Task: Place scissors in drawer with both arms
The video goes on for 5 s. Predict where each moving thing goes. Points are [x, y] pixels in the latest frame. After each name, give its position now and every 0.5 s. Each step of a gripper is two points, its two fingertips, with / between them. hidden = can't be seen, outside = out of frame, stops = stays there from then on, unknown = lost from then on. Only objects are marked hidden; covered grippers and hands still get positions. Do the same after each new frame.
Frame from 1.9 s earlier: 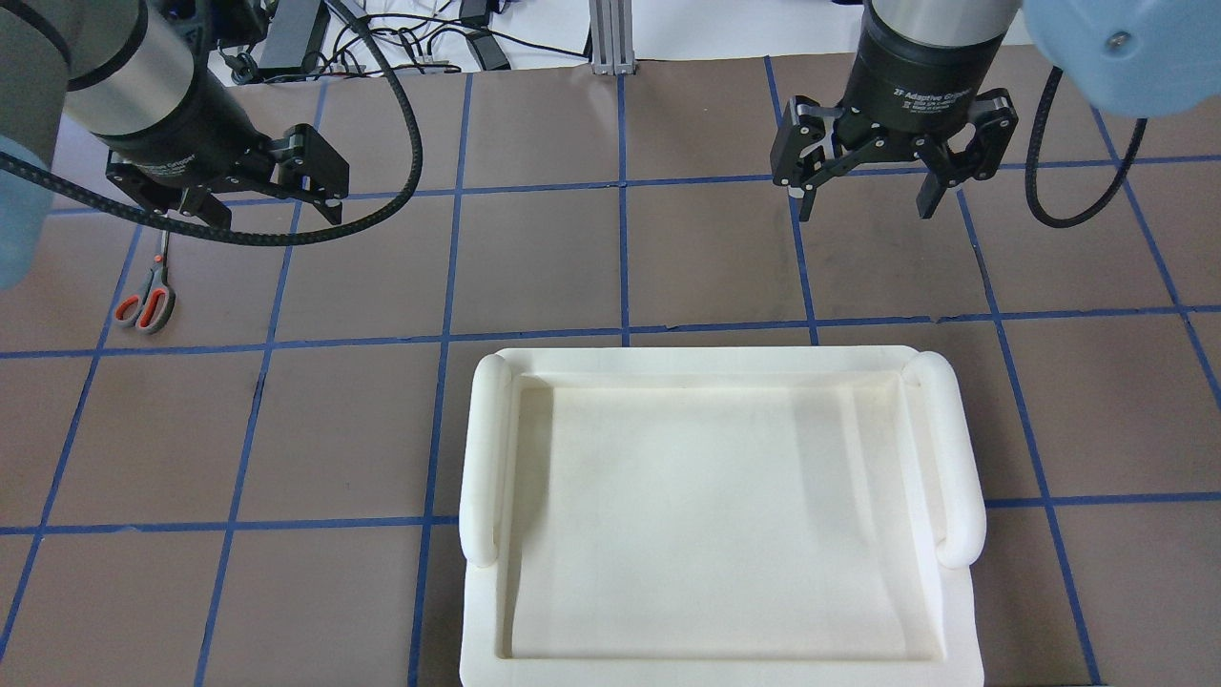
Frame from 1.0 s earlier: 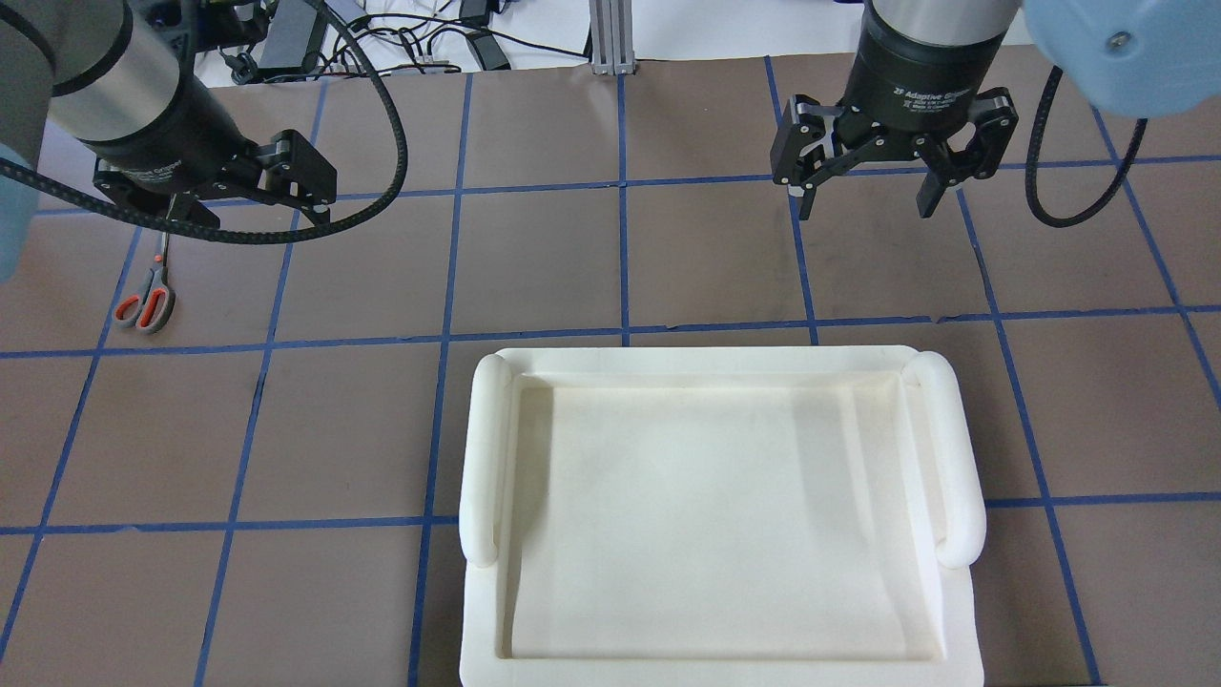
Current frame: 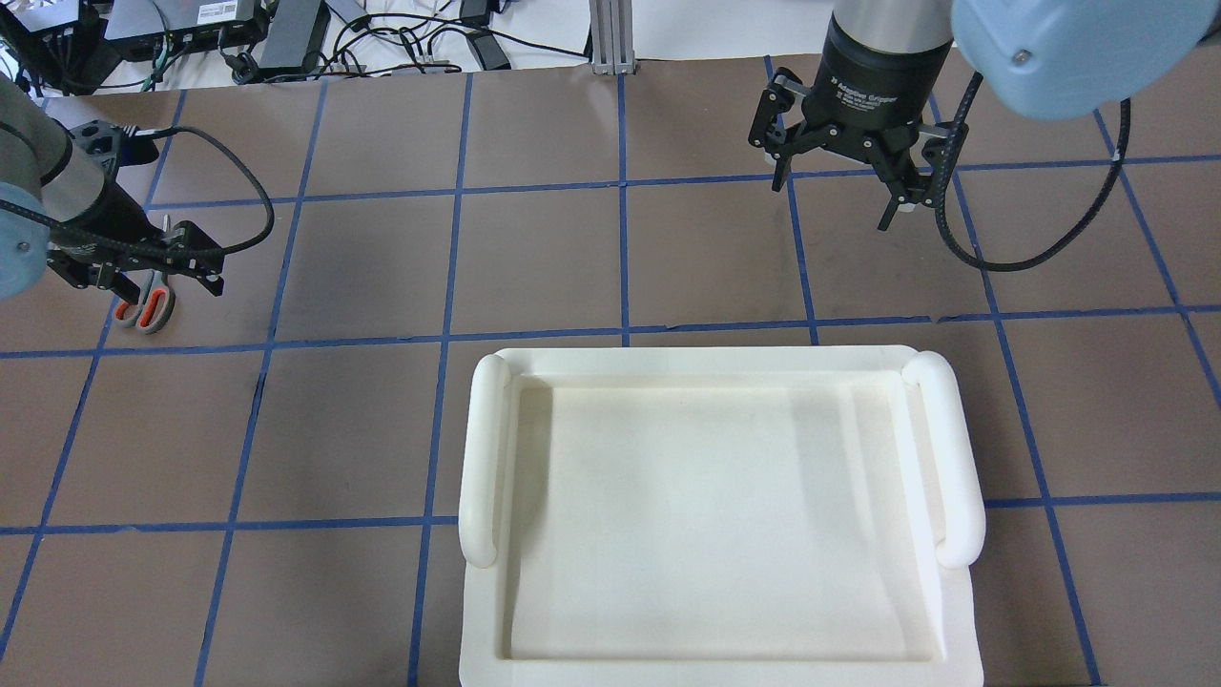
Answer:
orange and grey scissors: [151, 282] [151, 282] [151, 282] [151, 282] [151, 282] [151, 282] [151, 282] [151, 282] [147, 277] [131, 254] [116, 230]
robot's left gripper: [144, 299]/[221, 290] [123, 257]/[193, 257] [101, 250]/[165, 250] [127, 263]/[184, 259] [136, 269]/[190, 263] [120, 280]/[171, 275] [126, 279]/[173, 273] [135, 277]/[178, 272] [148, 278]/[167, 276] [145, 268]/[165, 266] [122, 233]/[144, 232]
robot's right gripper: [784, 186]/[880, 221] [727, 215]/[796, 268] [686, 246]/[727, 306] [668, 271]/[693, 330] [655, 289]/[673, 347] [662, 310]/[679, 367] [666, 327]/[683, 382] [666, 332]/[683, 387] stops

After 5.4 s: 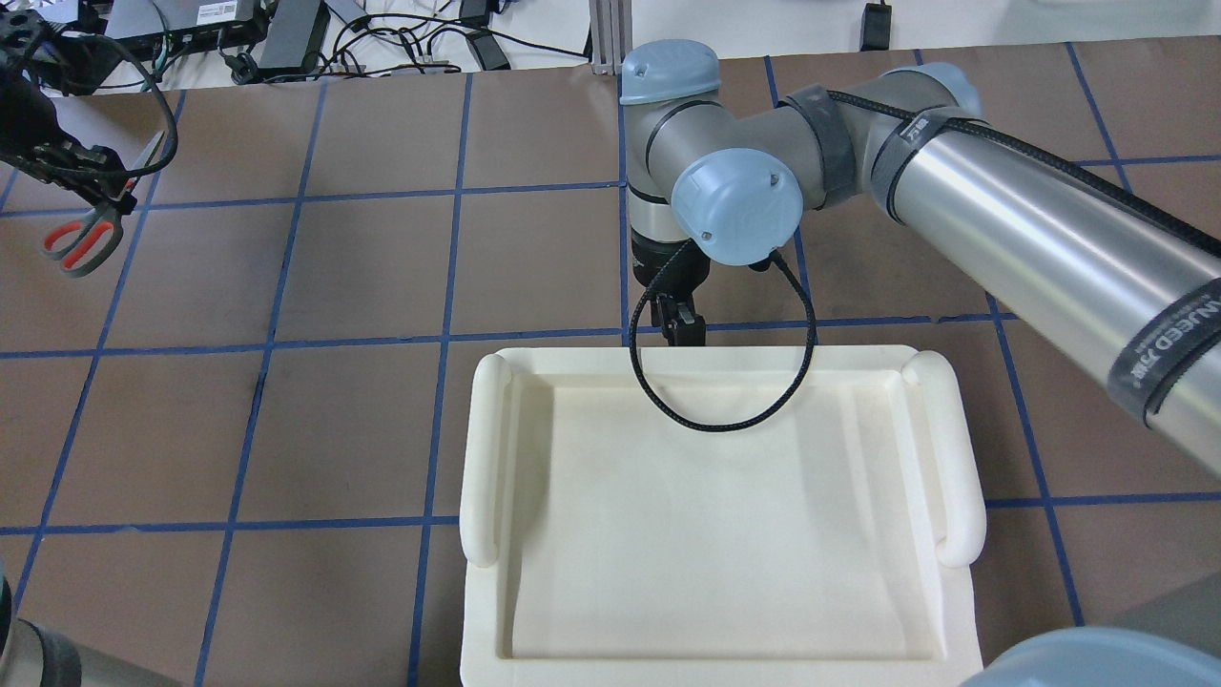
orange and grey scissors: [103, 212] [85, 171] [186, 158] [291, 164] [330, 176] [350, 183] [351, 183] [357, 185] [416, 204] [490, 233] [580, 264]
wooden drawer with white handle: hidden [689, 435] [686, 417] [684, 392] [686, 370] [685, 350] [685, 339] [683, 330] stops
robot's left gripper: [108, 202]/[131, 207] [103, 147]/[113, 169] [204, 125]/[202, 152] [341, 164]/[334, 190] [361, 170]/[353, 196] [363, 173]/[355, 200] [363, 172]/[356, 199] [367, 174]/[360, 200] [420, 188]/[413, 214] [502, 226]/[499, 252] [597, 263]/[595, 288]
robot's right gripper: [665, 327]/[685, 380] [659, 304]/[683, 359] [650, 278]/[677, 333] [646, 249]/[675, 304] [648, 226]/[679, 281] [649, 213]/[681, 266] [645, 198]/[678, 251] [643, 194]/[677, 245] [644, 178]/[679, 231] [684, 145]/[739, 196] [773, 107]/[859, 132]

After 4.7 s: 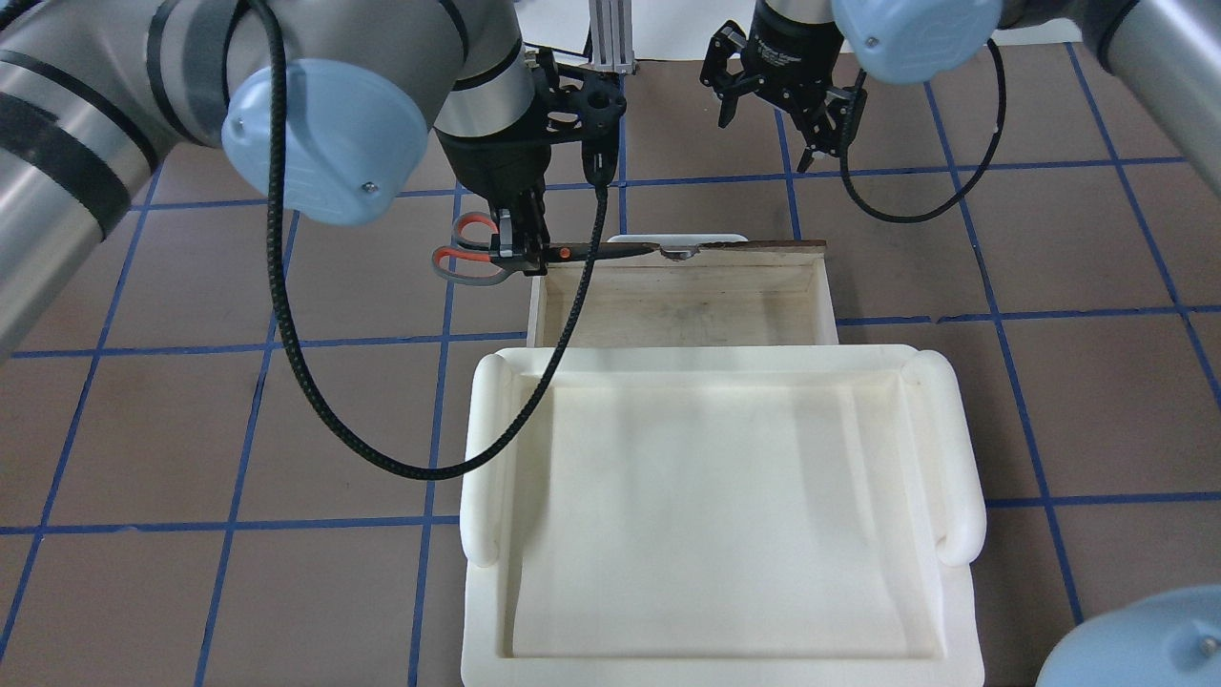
orange and grey scissors: [530, 250] [615, 274] [657, 303] [668, 321] [670, 338] [677, 353] stops
robot's left gripper: [537, 245]/[535, 270] [630, 267]/[629, 292] [664, 296]/[663, 320] [673, 316]/[673, 339] [679, 338]/[679, 361] [682, 326]/[682, 374] [678, 288]/[679, 361] [594, 212]/[606, 284] [462, 145]/[505, 207] [358, 131]/[451, 154] [304, 176]/[408, 170]
robot's right gripper: [727, 124]/[797, 167] [791, 101]/[884, 115] [802, 111]/[903, 119] [798, 122]/[898, 114] [819, 113]/[923, 101] [808, 133]/[910, 123] [802, 139]/[902, 131] stops

